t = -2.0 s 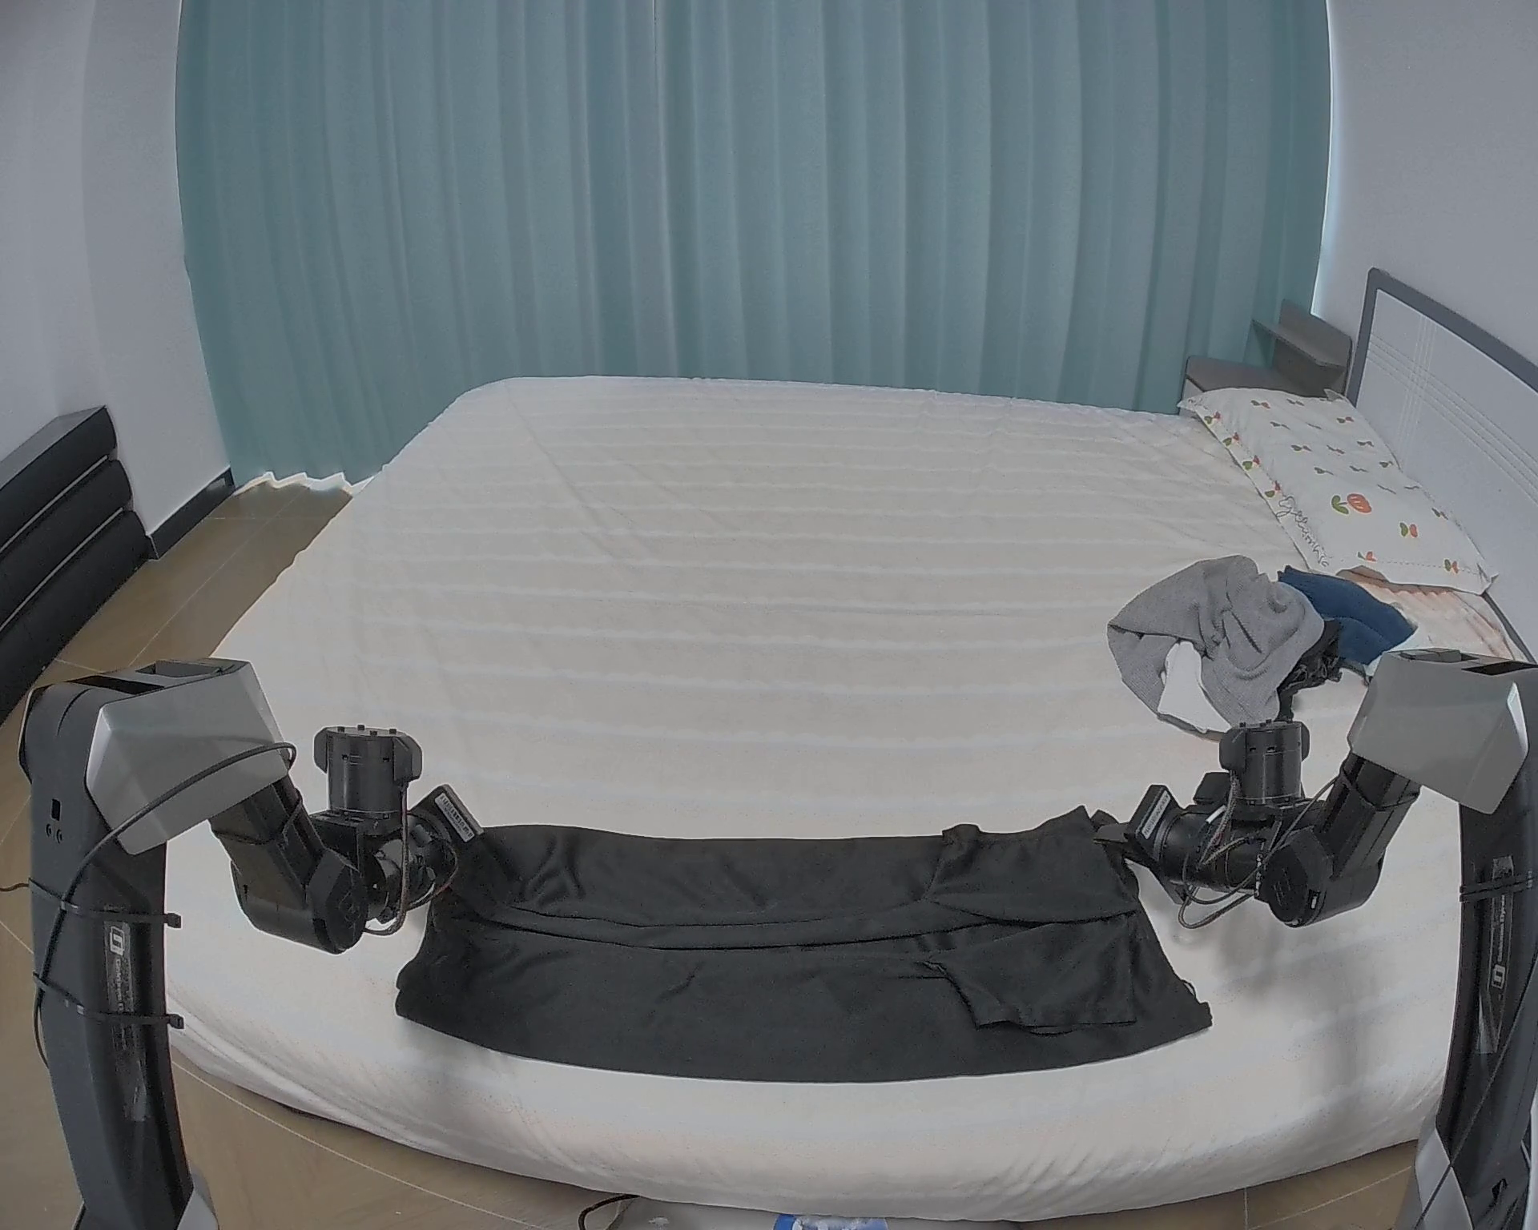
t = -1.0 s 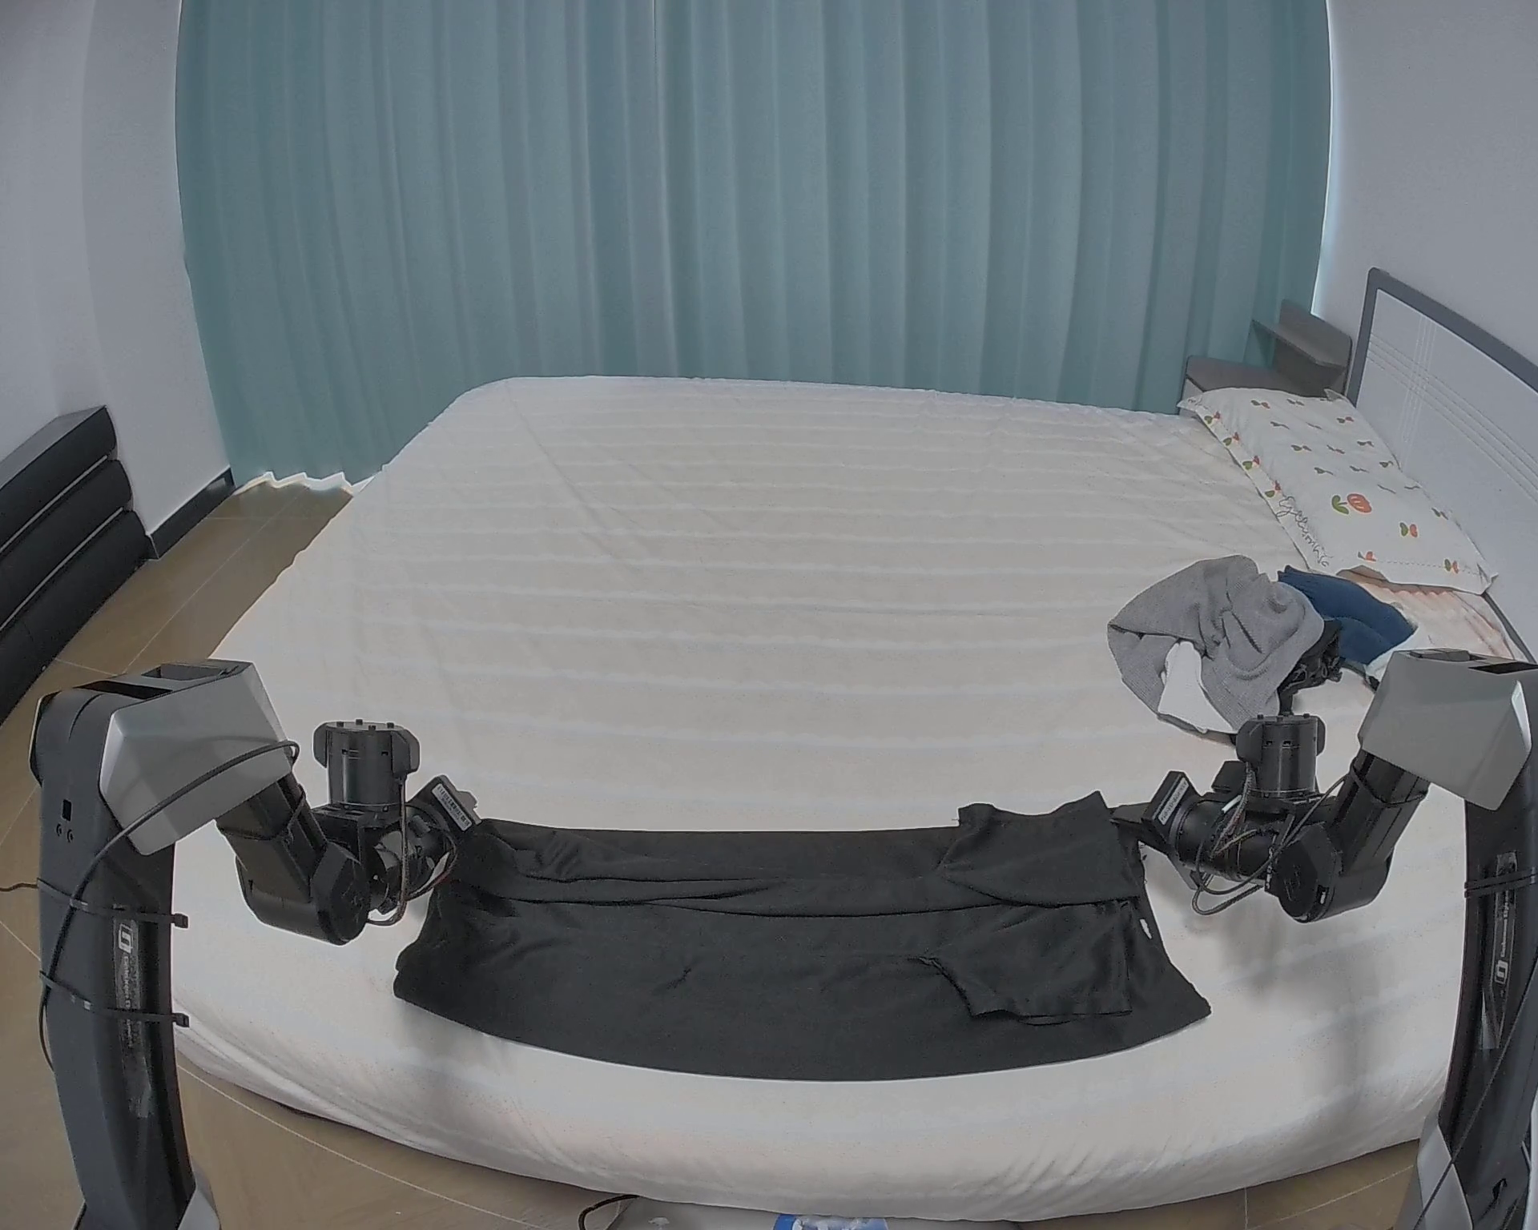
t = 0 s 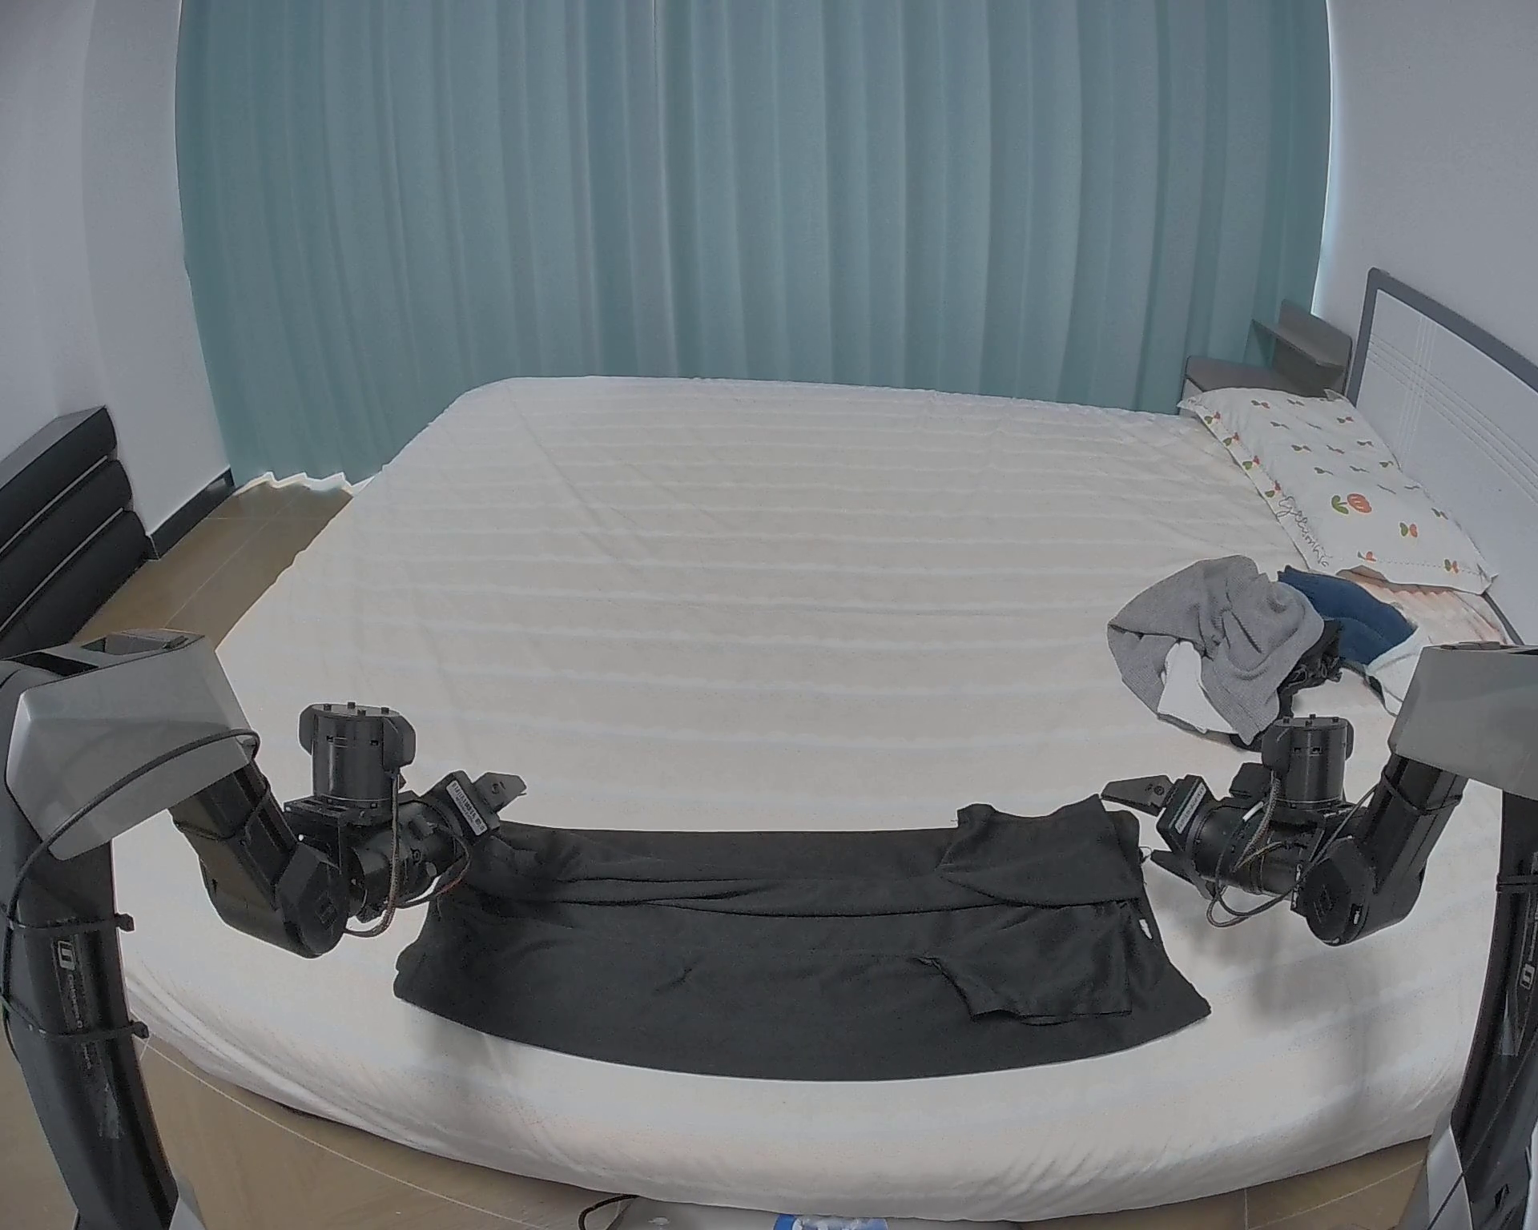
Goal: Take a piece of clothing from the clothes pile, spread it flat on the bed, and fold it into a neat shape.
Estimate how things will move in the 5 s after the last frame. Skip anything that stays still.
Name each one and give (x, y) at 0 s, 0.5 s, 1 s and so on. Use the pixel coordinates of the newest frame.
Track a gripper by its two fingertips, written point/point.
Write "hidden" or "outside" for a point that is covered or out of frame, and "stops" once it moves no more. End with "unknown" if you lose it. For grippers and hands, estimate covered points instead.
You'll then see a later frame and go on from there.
robot's left gripper: (445, 848)/(520, 791) (482, 844)/(486, 841) (441, 833)/(446, 830) (433, 819)/(437, 816) (433, 818)/(437, 815) (429, 800)/(433, 797) (407, 755)/(411, 751) (431, 780)/(451, 761) (443, 784)/(519, 735) (472, 800)/(549, 762) (488, 796)/(493, 794)
robot's right gripper: (1109, 781)/(1156, 844) (1106, 794)/(1155, 856) (1096, 810)/(1152, 870) (1089, 814)/(1151, 875) (1085, 837)/(1130, 876) (1112, 828)/(1115, 832) (1131, 784)/(1134, 788) (1117, 813)/(1120, 817) (1107, 827)/(1110, 831) stops

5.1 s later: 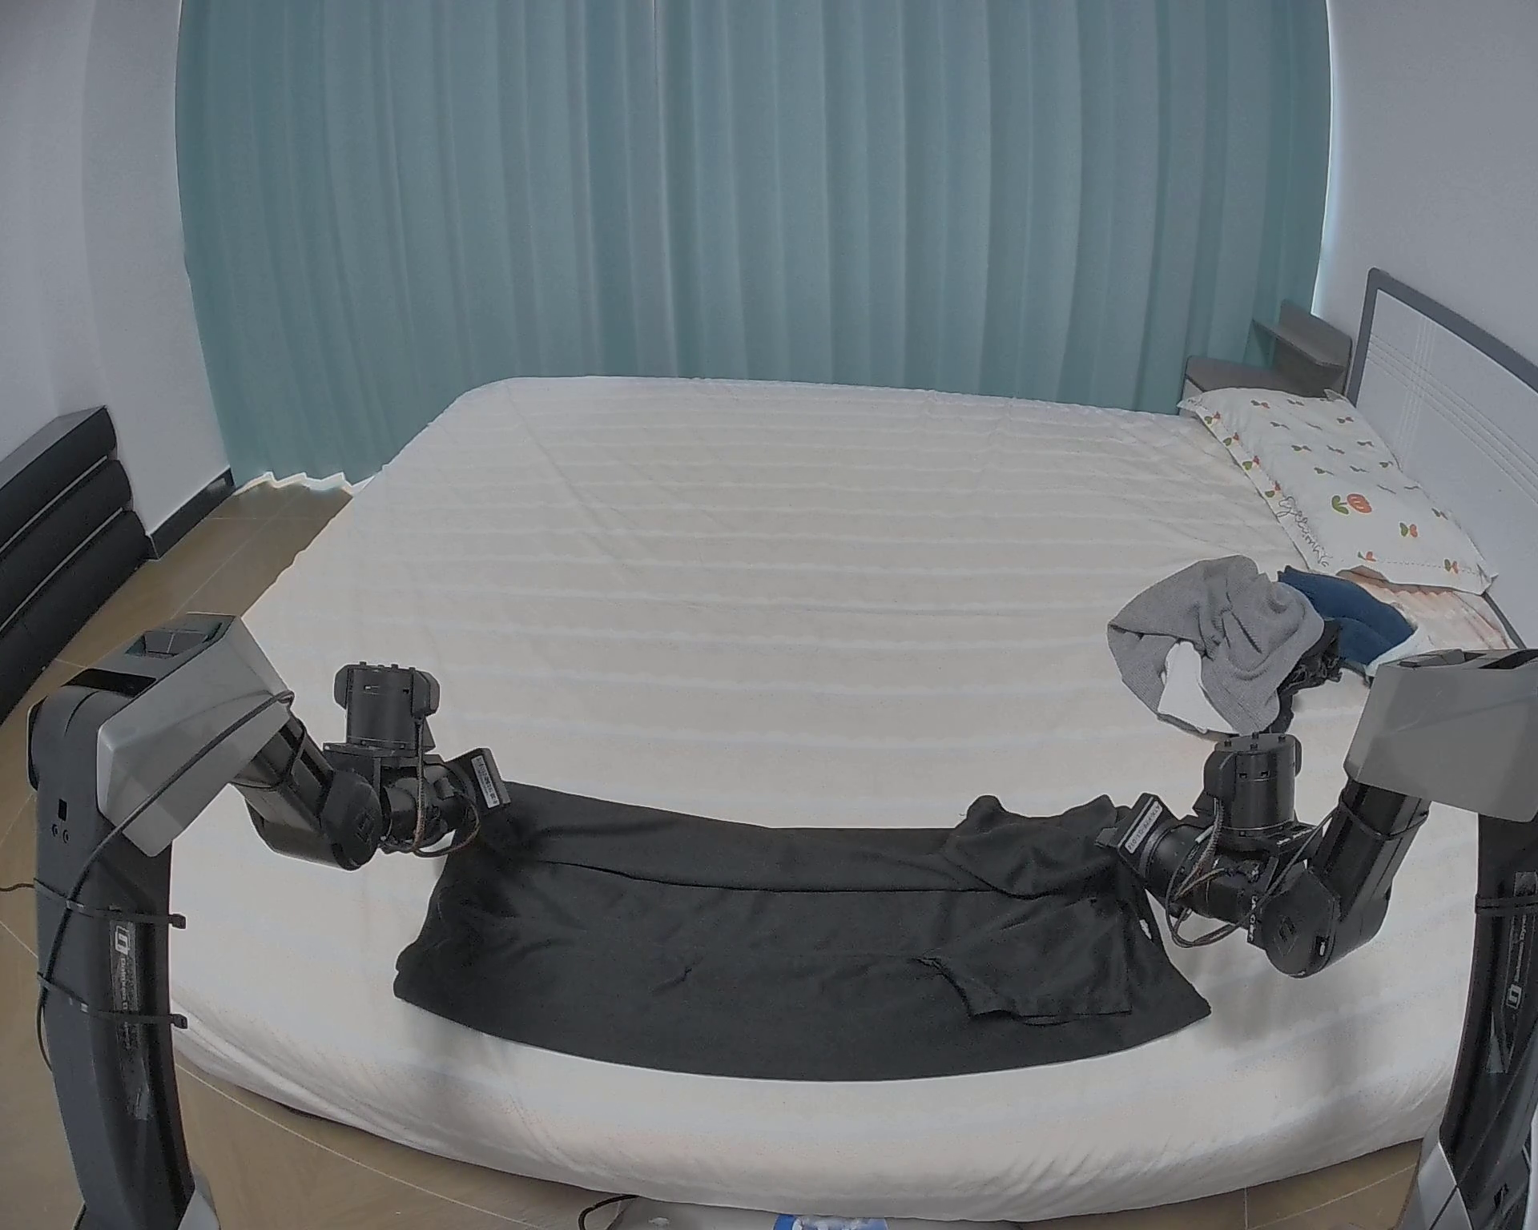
black T-shirt: (795, 937) (788, 903) (793, 932) (800, 946) stops
robot's left gripper: (483, 792)/(488, 790) (452, 717)/(456, 713) (440, 783)/(444, 780) (440, 857)/(445, 855) (436, 876)/(441, 874) (384, 874)/(466, 842) (418, 837)/(488, 782) (439, 839)/(530, 812) (410, 886)/(508, 880) (374, 894)/(468, 885) (388, 871)/(472, 841)
robot's right gripper: (1106, 826)/(1109, 829) (1118, 729)/(1121, 733) (1112, 823)/(1116, 826) (1119, 889)/(1123, 891) (1121, 904)/(1125, 905) (1102, 862)/(1171, 891) (1130, 797)/(1182, 849) (1120, 804)/(1172, 856) stops

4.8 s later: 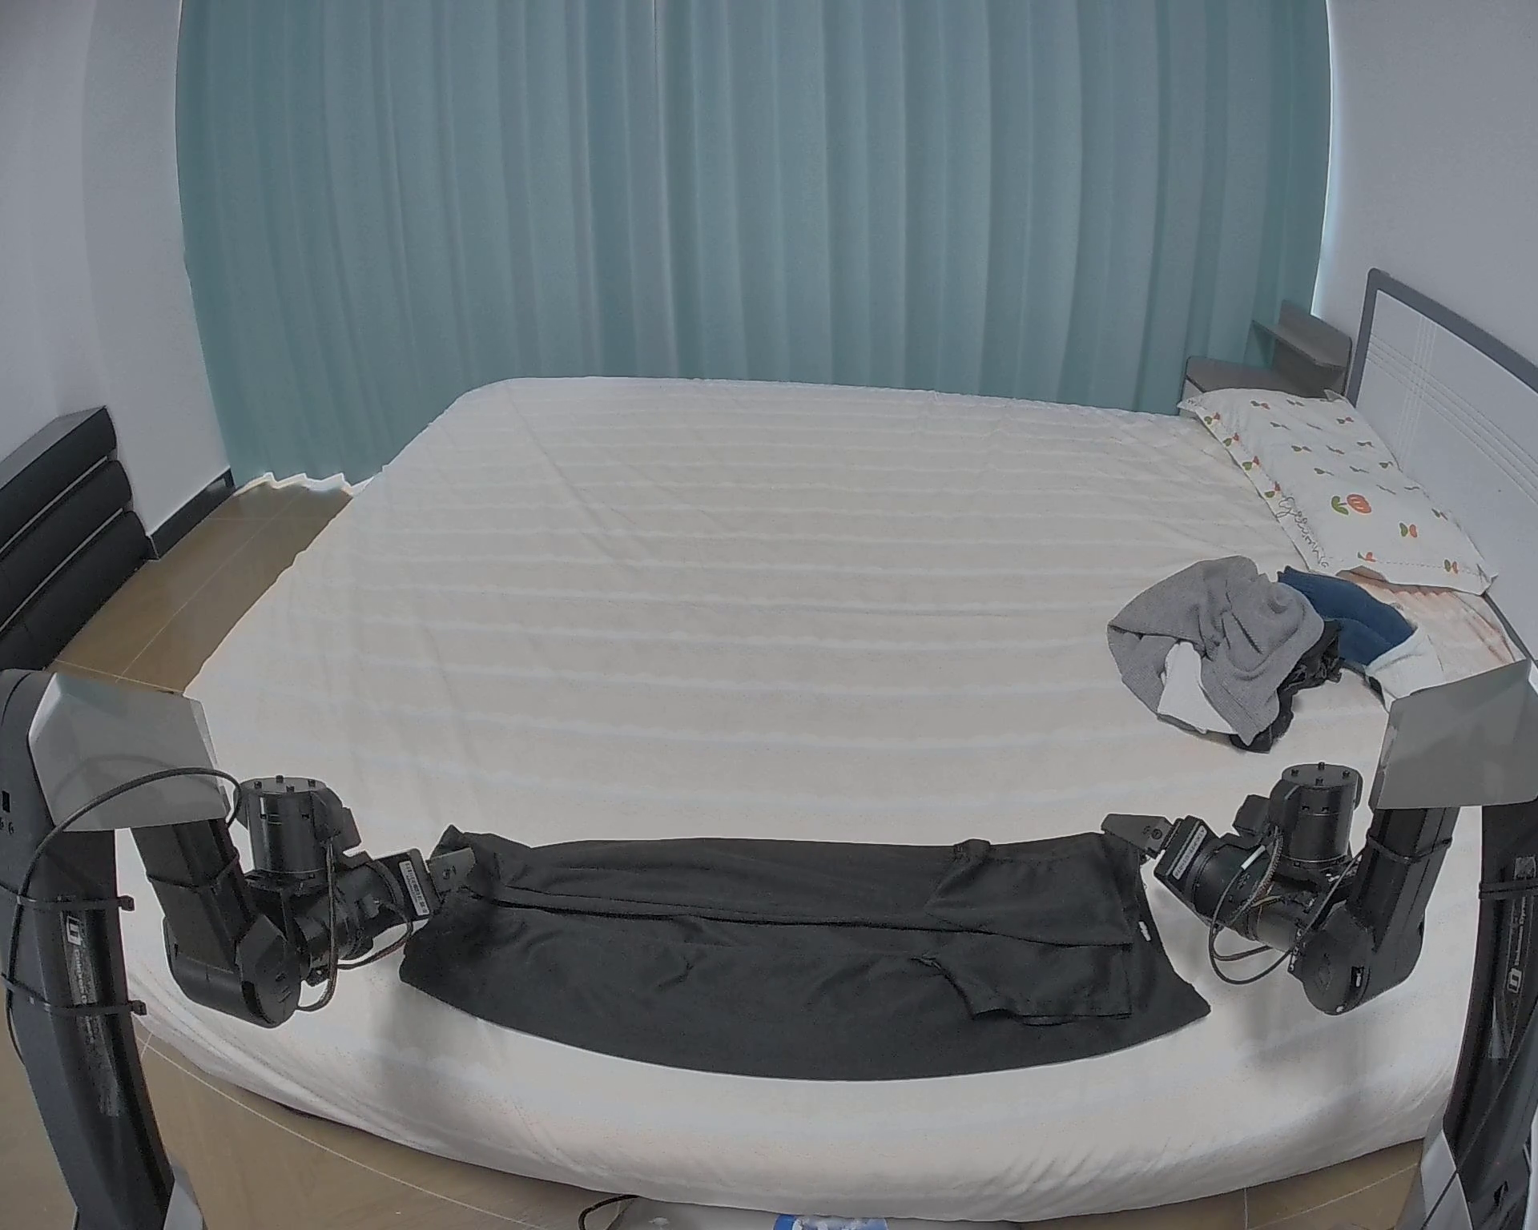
black T-shirt: (800, 949) (800, 949) (800, 949) (800, 948) (800, 945) (797, 935) (792, 927) (788, 919) (757, 915) (721, 918) (719, 925)
robot's left gripper: (379, 879)/(467, 857) (424, 855)/(502, 818) (451, 882)/(536, 862) (456, 898)/(524, 888) (476, 878)/(483, 877) (477, 863)/(483, 862) (482, 843)/(488, 841) (535, 836)/(542, 834) (637, 823)/(646, 821) (763, 815)/(772, 812) (802, 846)/(855, 827)
robot's right gripper: (1111, 812)/(1164, 863) (1110, 813)/(1163, 864) (1102, 818)/(1156, 868) (1098, 820)/(1152, 870) (1108, 813)/(1161, 864) (1133, 794)/(1180, 849) (1131, 796)/(1177, 851) (1138, 787)/(1178, 849) (1131, 801)/(1170, 862) stops

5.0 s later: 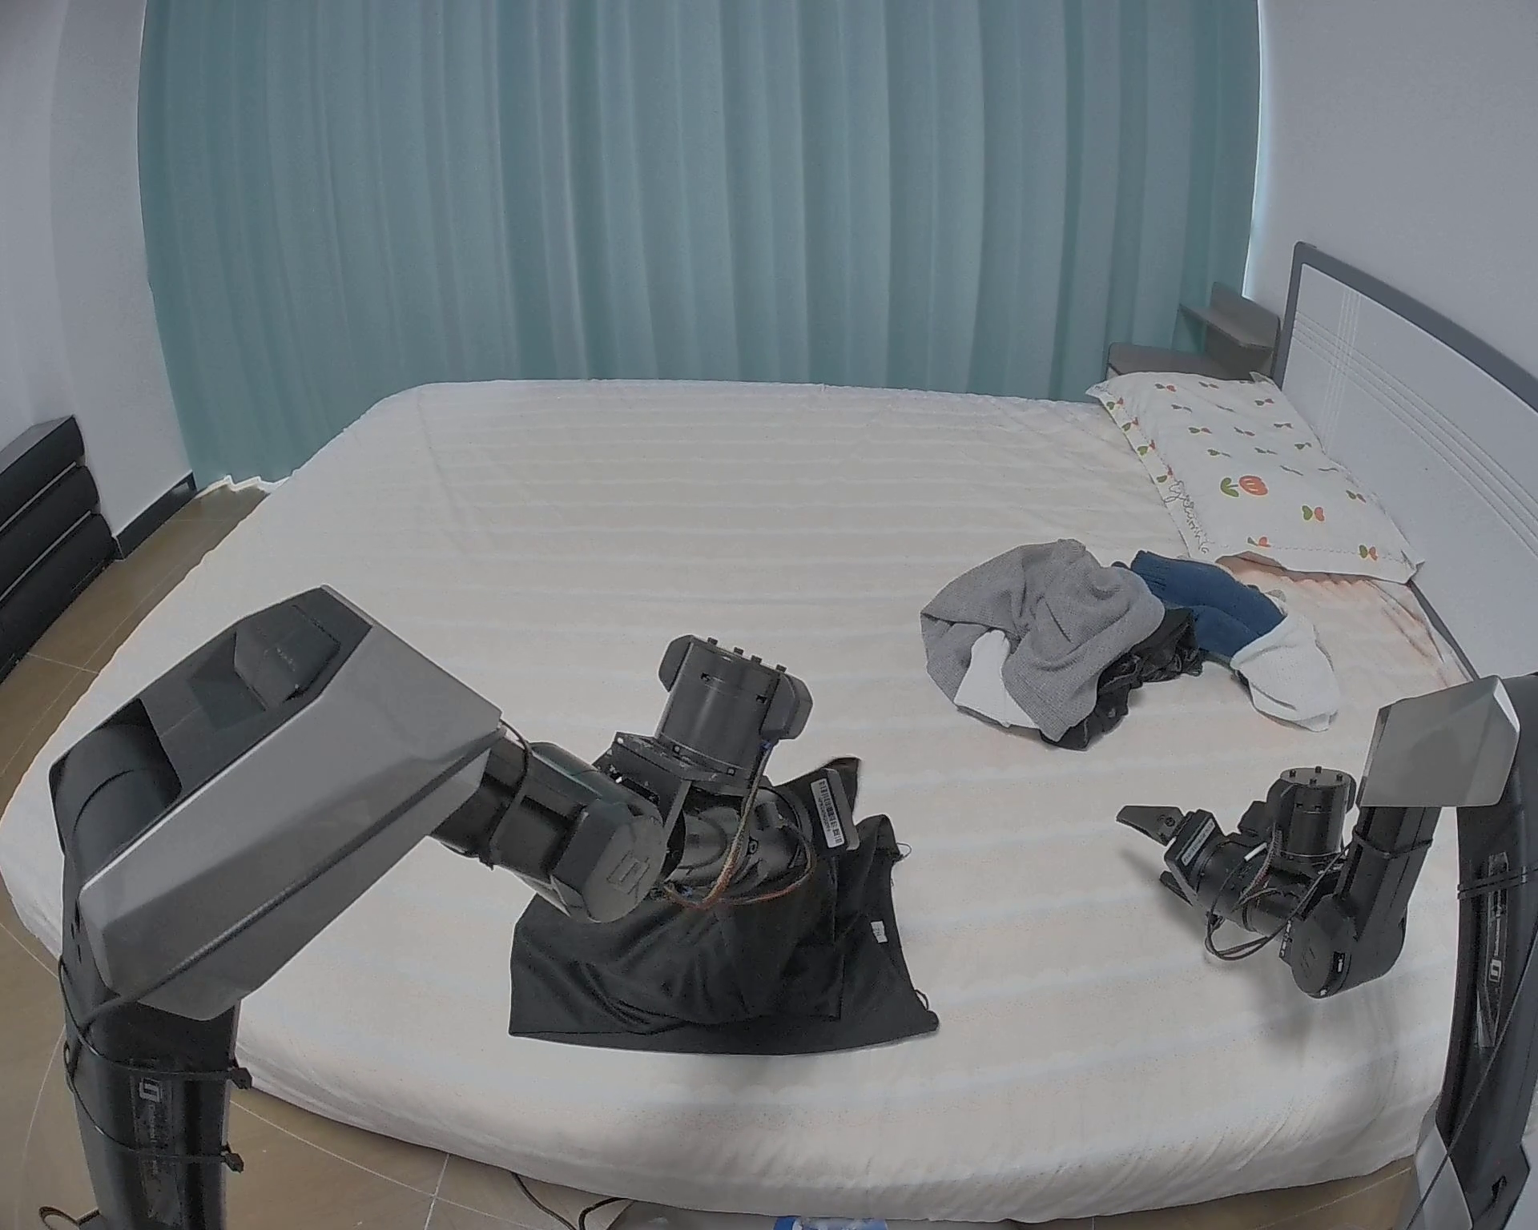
black T-shirt: (719, 925) (726, 926) (726, 905) (790, 899) (871, 898) (952, 896) (978, 906) stops
robot's left gripper: (802, 846)/(855, 827) (740, 912)/(852, 863) (638, 923)/(726, 852) (573, 881)/(646, 801) (550, 879)/(614, 798) stops
robot's right gripper: (1128, 804)/(1168, 866) (1127, 807)/(1168, 868) (1126, 808)/(1167, 869) (1082, 802)/(1141, 855) (1021, 835)/(1104, 868) (987, 850)/(1089, 859) (1029, 869)/(1130, 875) (1059, 895)/(1157, 901) (1126, 938)/(1217, 942) (1169, 931)/(1253, 940) (1096, 892)/(1182, 913)

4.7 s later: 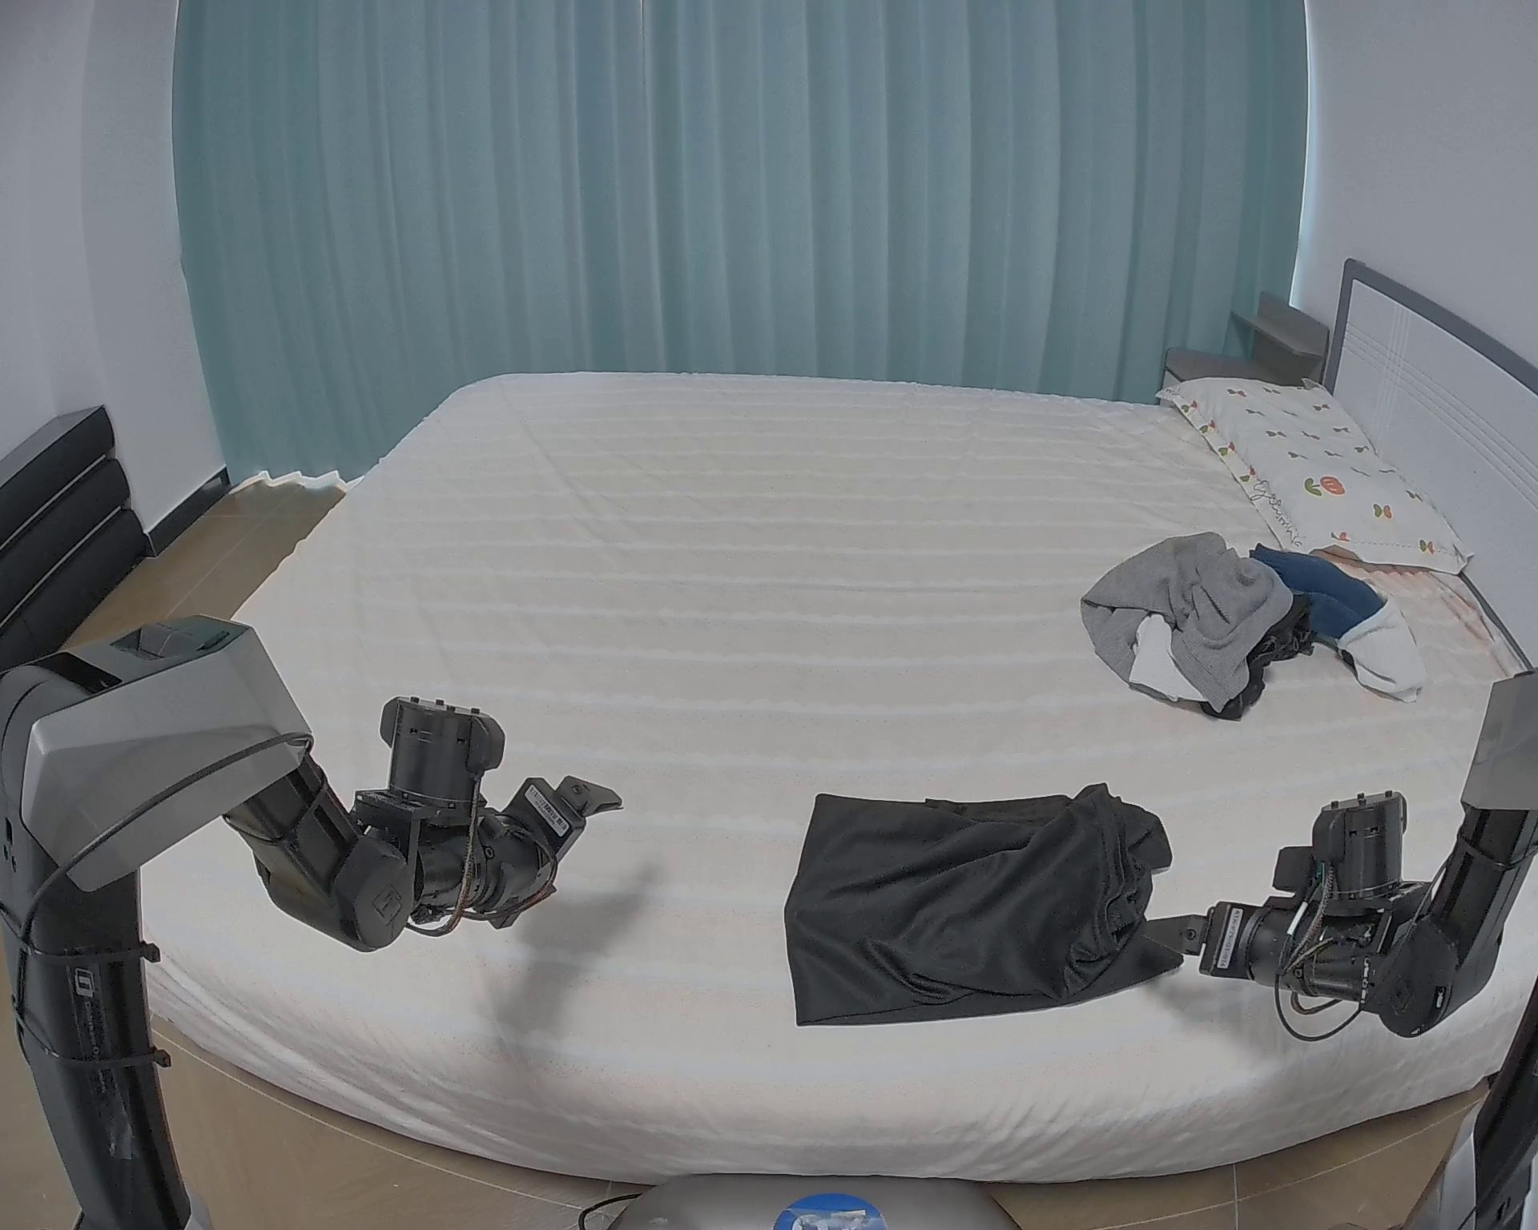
black T-shirt: (978, 906) (980, 906) (982, 906) (987, 915) (993, 930) (997, 940) stops
robot's right gripper: (1146, 911)/(1229, 926) (1094, 914)/(1157, 927) (1155, 946)/(1160, 946) (1180, 951)/(1209, 946) (1152, 832)/(1223, 861) (1096, 792)/(1162, 837) (1092, 764)/(1157, 810) (1076, 797)/(1137, 836) (1127, 817)/(1130, 819) (1142, 806)/(1145, 808) (1114, 756)/(1166, 814)

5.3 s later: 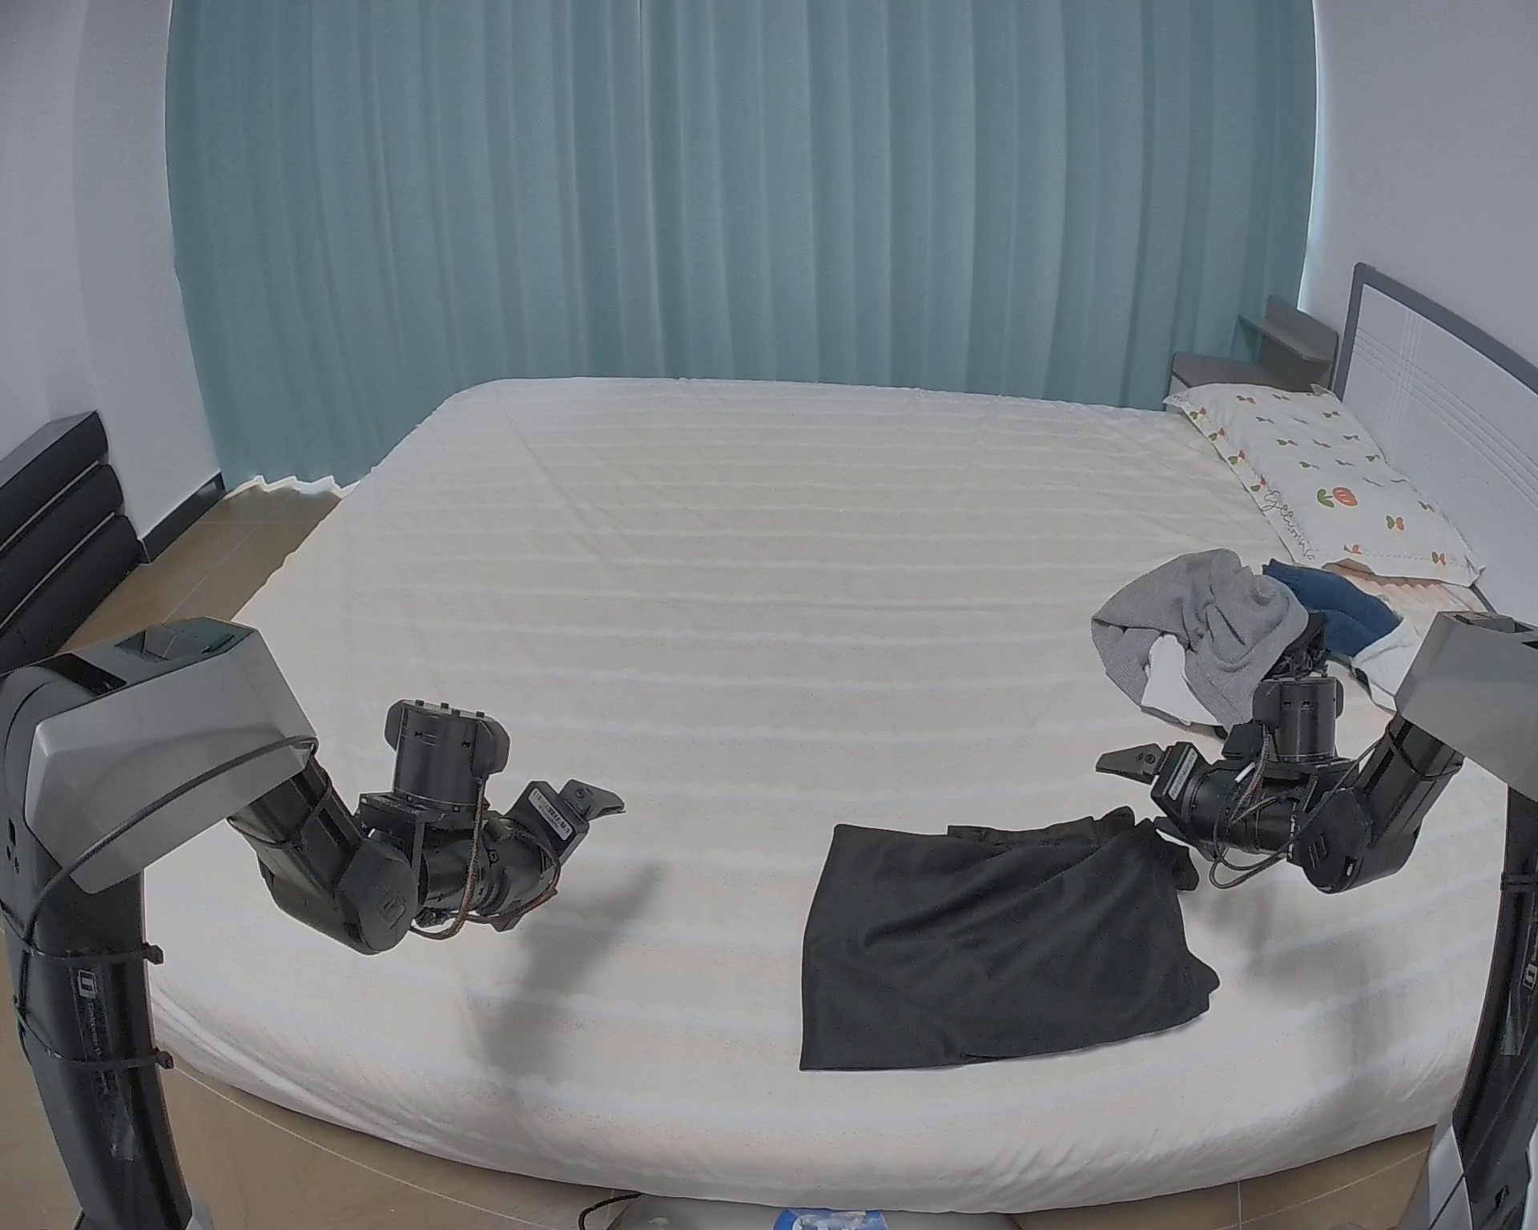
black T-shirt: (1002, 942) (1002, 942) (1002, 942) (1002, 942) (1002, 942) (1002, 942) (997, 925) (996, 914) (999, 910) stops
robot's right gripper: (1104, 753)/(1158, 810) (1093, 748)/(1148, 804) (1099, 776)/(1155, 830) (1095, 786)/(1151, 838) (1142, 807)/(1145, 810) (1134, 789)/(1173, 833) (1150, 862)/(1207, 906) (1158, 916)/(1194, 938) (1189, 960)/(1193, 961) (1207, 988)/(1211, 989) (1180, 958)/(1242, 978)

